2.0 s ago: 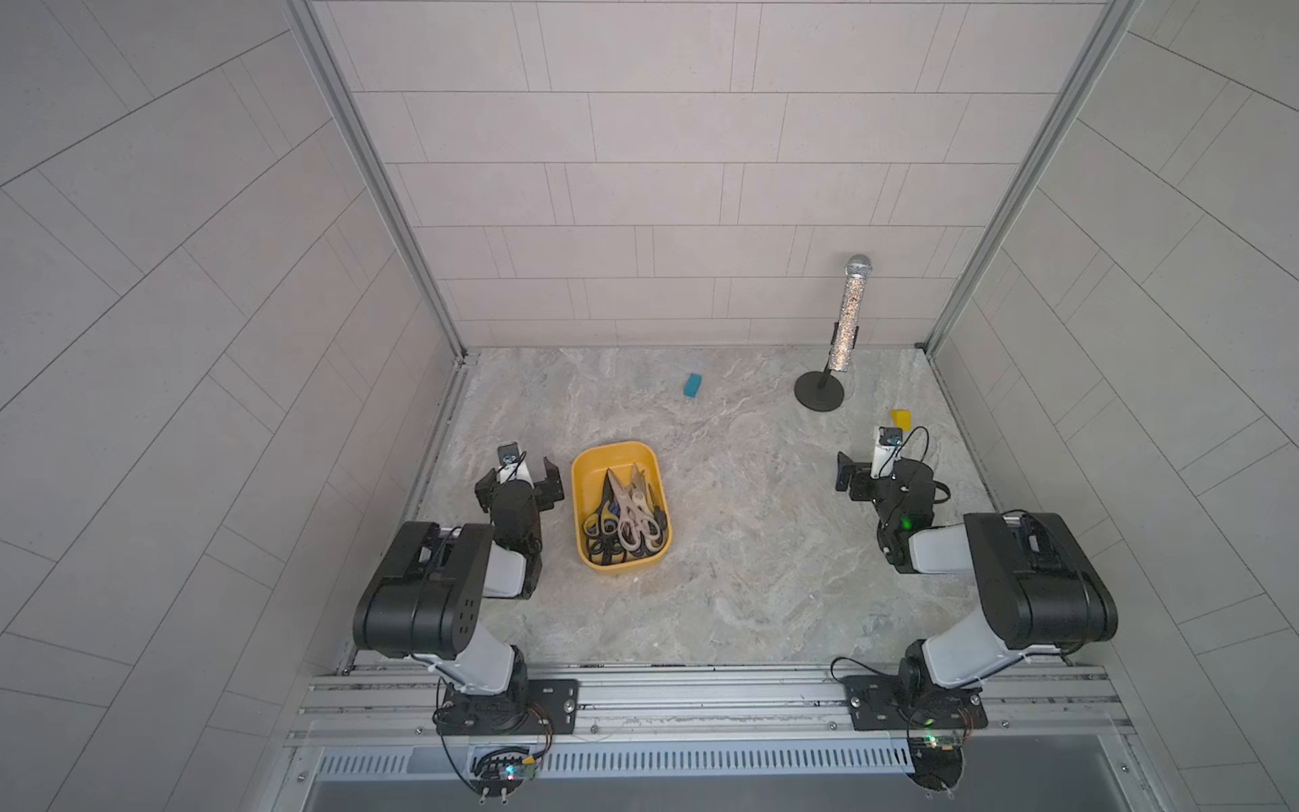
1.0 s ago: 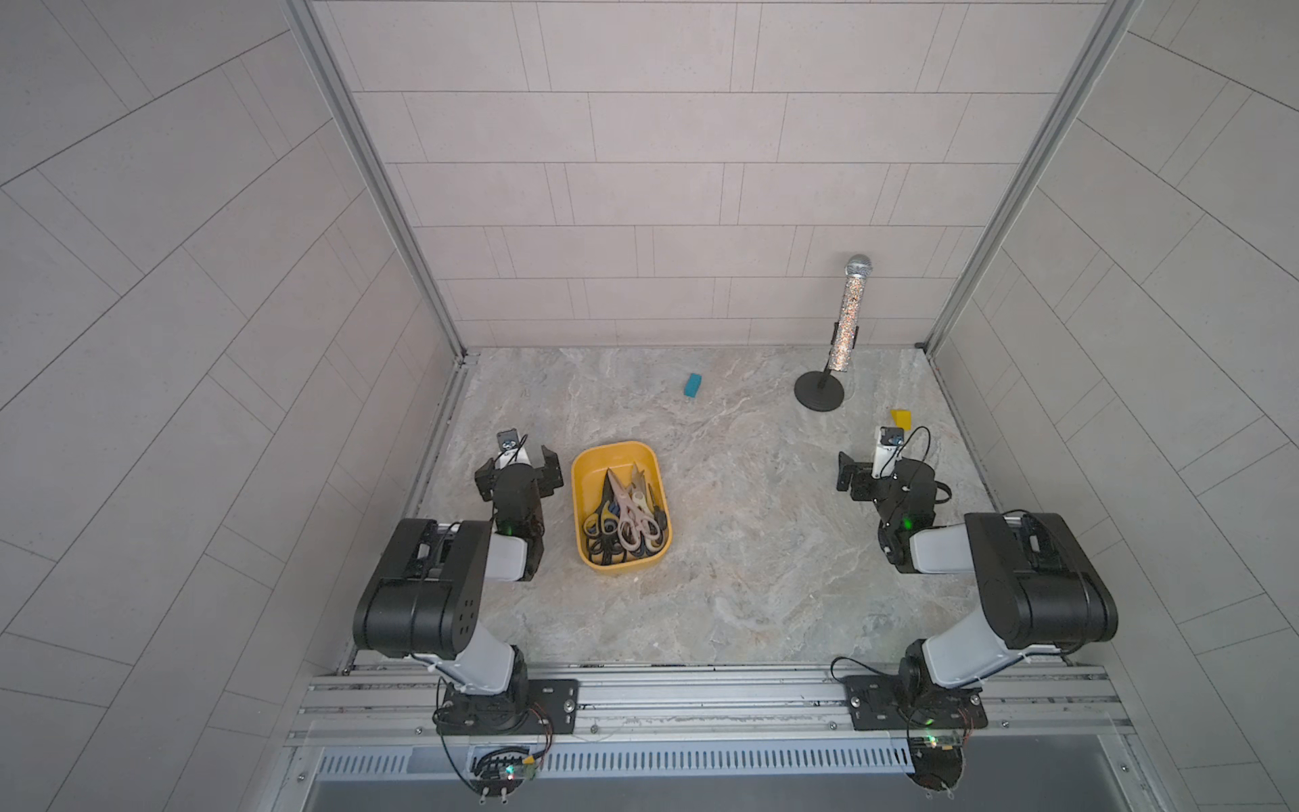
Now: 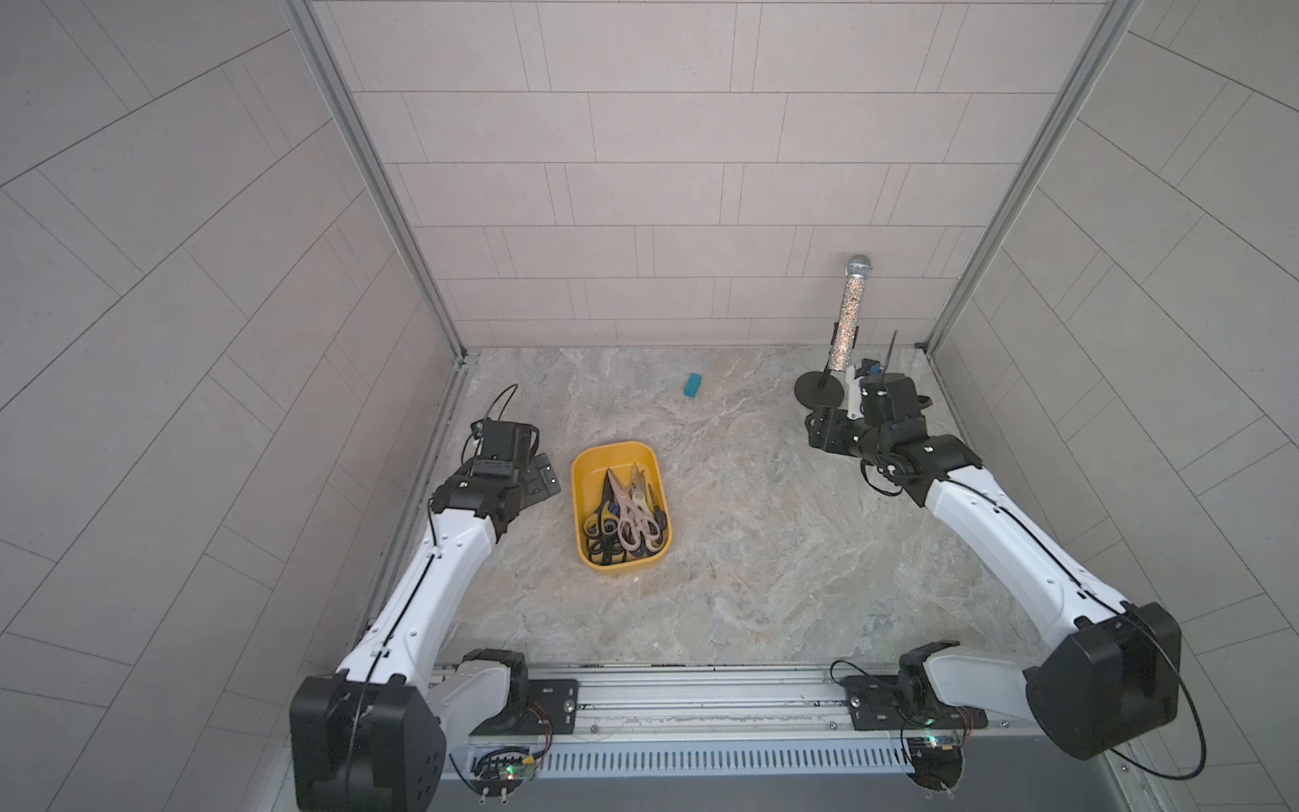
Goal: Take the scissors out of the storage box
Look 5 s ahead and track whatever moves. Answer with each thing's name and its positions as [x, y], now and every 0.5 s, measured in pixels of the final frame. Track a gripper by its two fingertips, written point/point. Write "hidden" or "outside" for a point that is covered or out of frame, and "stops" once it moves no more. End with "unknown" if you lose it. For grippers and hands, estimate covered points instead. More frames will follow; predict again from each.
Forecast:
right gripper: [808, 443]/[812, 414] [706, 489]/[704, 459] [637, 524]/[629, 501] [621, 534]/[613, 515] [620, 536]/[613, 520] [617, 533]/[613, 523] [637, 521]/[633, 511] [727, 486]/[725, 476] [790, 470]/[788, 460] [810, 483]/[808, 473] [808, 485]/[806, 475]

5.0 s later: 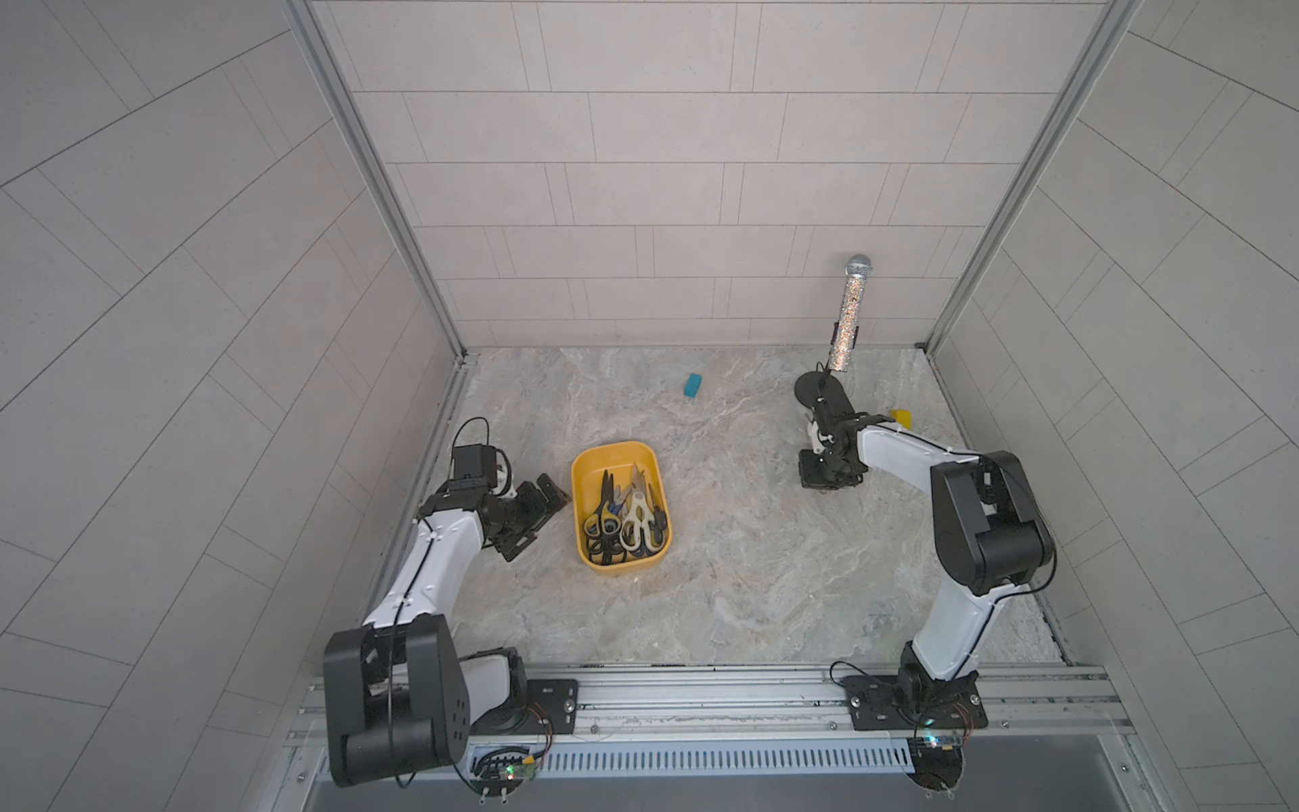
black scissors with yellow-lined handles: [603, 510] [603, 510] [603, 510] [603, 510] [603, 510] [602, 510] [599, 512] [606, 495] [682, 447] [767, 449] [777, 471]
right gripper: [808, 485]/[806, 475] [810, 485]/[806, 467] [767, 477]/[765, 455] [711, 498]/[707, 478] [655, 519]/[648, 502] [619, 531]/[612, 517] [615, 530]/[611, 522] [625, 515]/[621, 506] [702, 469]/[700, 461] [783, 467]/[781, 459] [790, 491]/[787, 483]

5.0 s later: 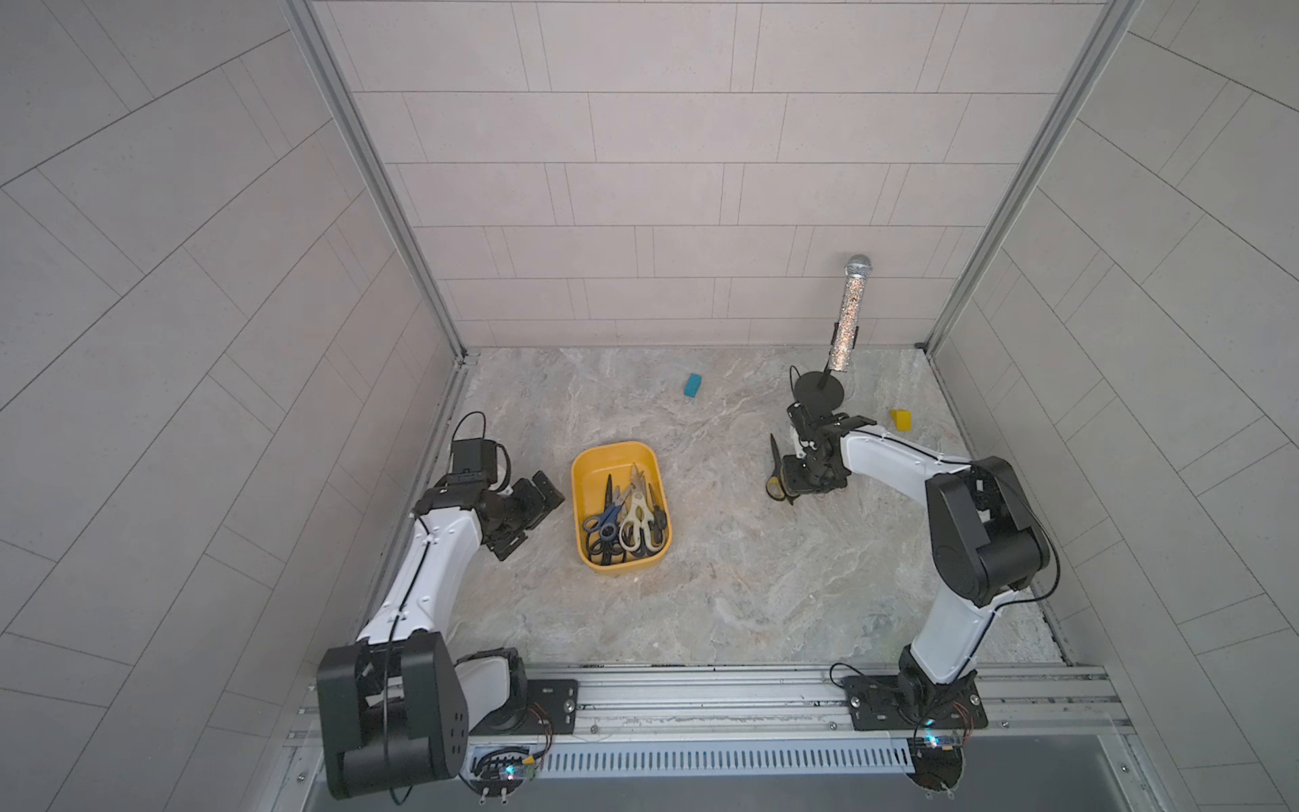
small dark gray scissors: [656, 514] [656, 514] [656, 514] [656, 514] [656, 514] [656, 514] [658, 516] [657, 519] [652, 520] [647, 522] [682, 498]
right gripper: [790, 491]/[787, 483] [770, 489]/[766, 474] [737, 489]/[733, 471] [702, 499]/[696, 481] [665, 525]/[654, 510] [658, 531]/[645, 518] [660, 531]/[650, 522] [659, 530]/[651, 524] [654, 530]/[646, 525] [649, 530]/[641, 526] [682, 506]/[676, 500]

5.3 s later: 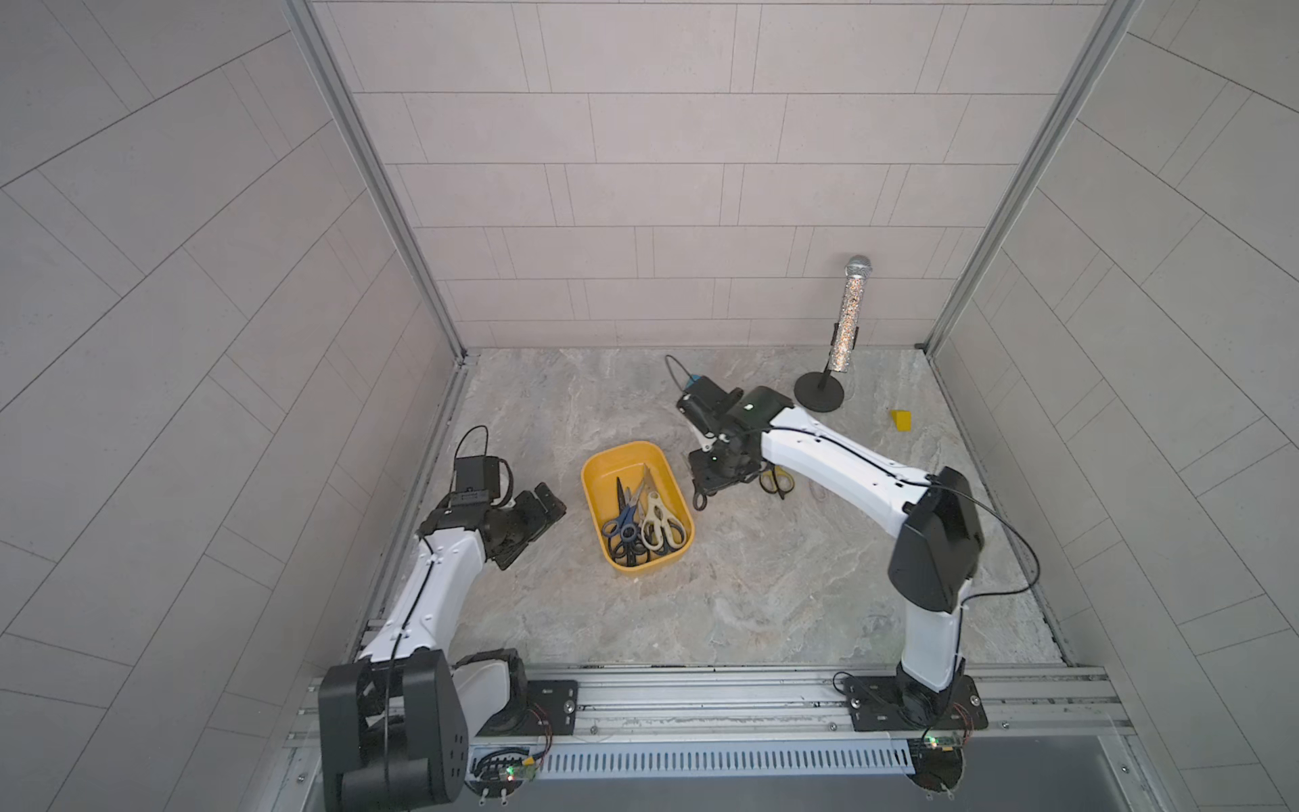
small dark gray scissors: [702, 483] [725, 465] stops
cream-handled scissors: [658, 514] [658, 514] [658, 514] [658, 514] [658, 514] [658, 514] [658, 514] [658, 514] [654, 512] [652, 509] [669, 478]
right gripper: [702, 491]/[696, 485] [741, 476]/[739, 468] [741, 479]/[739, 471] [737, 480]/[735, 467] [714, 485]/[712, 469] [649, 526]/[647, 507] [643, 530]/[637, 512] [641, 536]/[635, 520] [636, 535]/[632, 523] [633, 531]/[629, 523] [655, 499]/[652, 491]

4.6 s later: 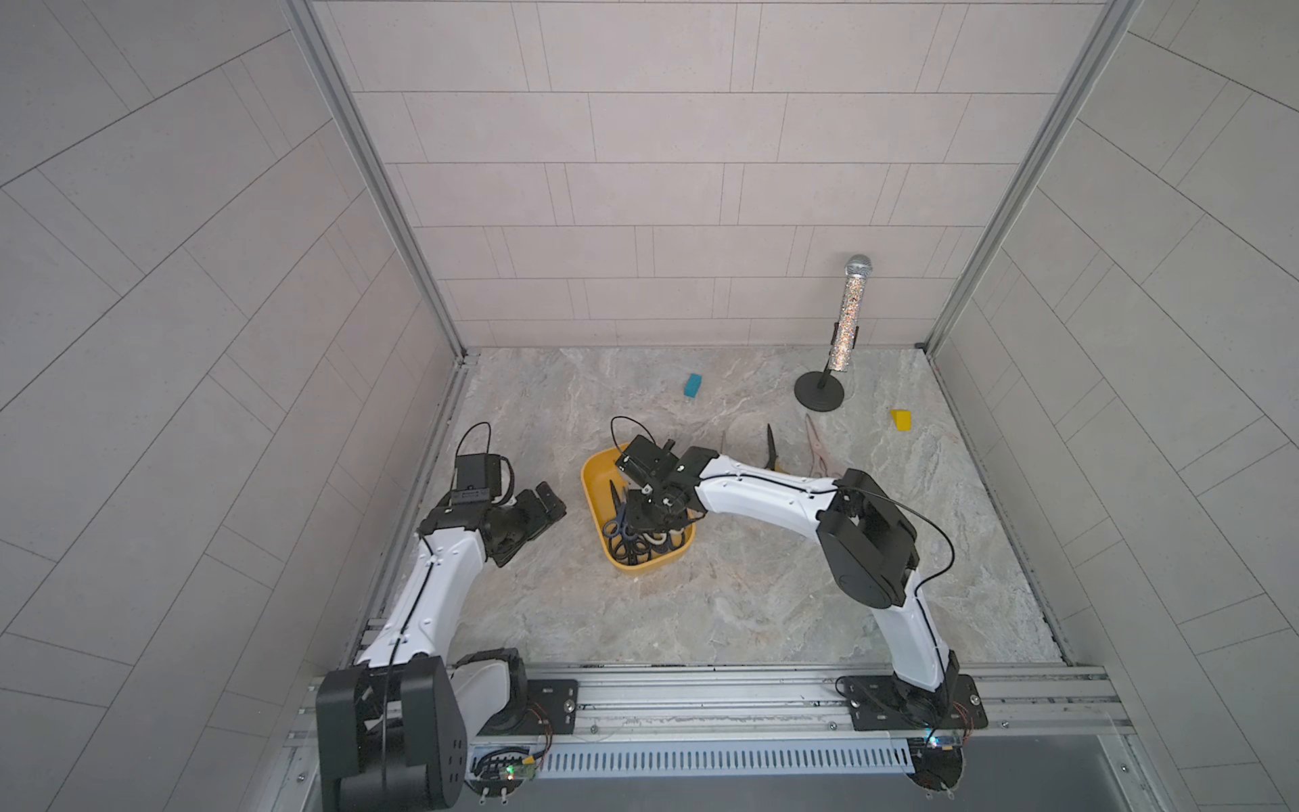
yellow storage box: [637, 505] [637, 505] [637, 505] [637, 505] [626, 508] [596, 514] stops
cream-handled scissors: [652, 507] [673, 471] [701, 452] [721, 447] [711, 450] [688, 459] [678, 459] stops
blue-handled scissors: [625, 518] [627, 513] [627, 512] [627, 512] [615, 514] [583, 520] [571, 522] stops
black-handled scissors with silver blades: [662, 518] [662, 518] [662, 518] [662, 518] [650, 520] [621, 526] stops
large all-black scissors: [625, 526] [625, 526] [625, 526] [624, 527] [611, 530] [580, 536] stops
left gripper: [544, 481]/[566, 512] [564, 483]/[585, 512] [580, 480]/[596, 508] [591, 478]/[602, 503] [583, 483]/[591, 502] [554, 493]/[560, 510] stops
right gripper: [633, 530]/[629, 522] [661, 492]/[658, 484] [694, 473]/[692, 465] [717, 468]/[714, 460] [704, 470]/[702, 462] [674, 474]/[670, 466] [661, 474]/[657, 465] [660, 472]/[651, 459] [636, 472]/[632, 454] [608, 513]/[604, 497] [588, 530]/[582, 514]

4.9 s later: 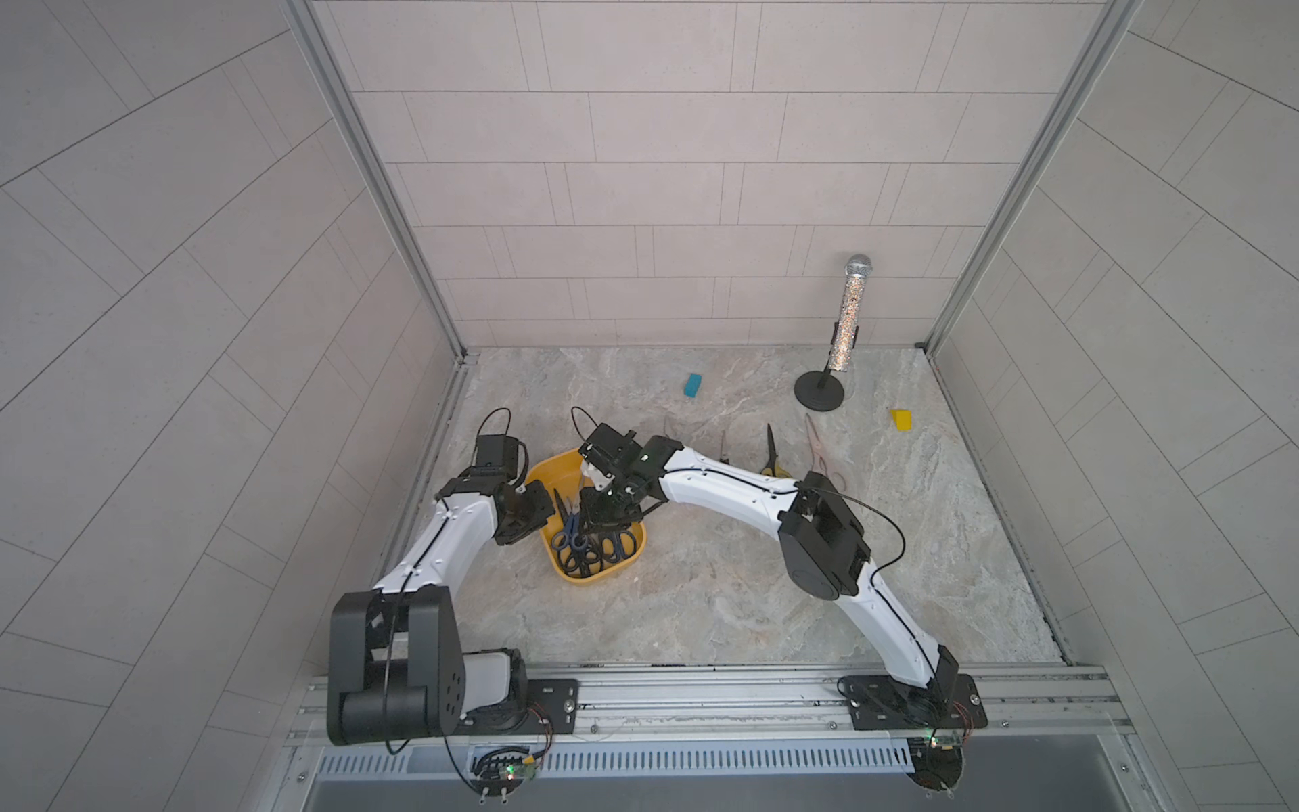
yellow storage box: [587, 516] [587, 516] [587, 516] [587, 516] [580, 514] [558, 512] stops
blue-handled scissors: [572, 522] [572, 522] [572, 522] [576, 520] [576, 505] [614, 461] [624, 470] [631, 476] [629, 473] [629, 473] hidden
black-handled scissors with silver blades: [611, 528] [611, 528] [611, 528] [611, 528] [604, 525] [584, 520] stops
large all-black scissors: [570, 538] [570, 538] [570, 538] [570, 538] [566, 536] [546, 534] stops
left gripper: [546, 497]/[552, 512] [546, 497]/[552, 512] [546, 497]/[552, 512] [546, 497]/[552, 512] [540, 496]/[546, 512] [517, 500]/[523, 514] stops
right gripper: [589, 530]/[582, 514] [584, 532]/[579, 519] [581, 534]/[576, 524] [585, 531]/[581, 522] [590, 515]/[586, 507] [630, 478]/[626, 469] [638, 484]/[634, 476] [642, 489]/[637, 480] [637, 483]/[628, 471] [619, 488]/[610, 472] [588, 541]/[578, 524]

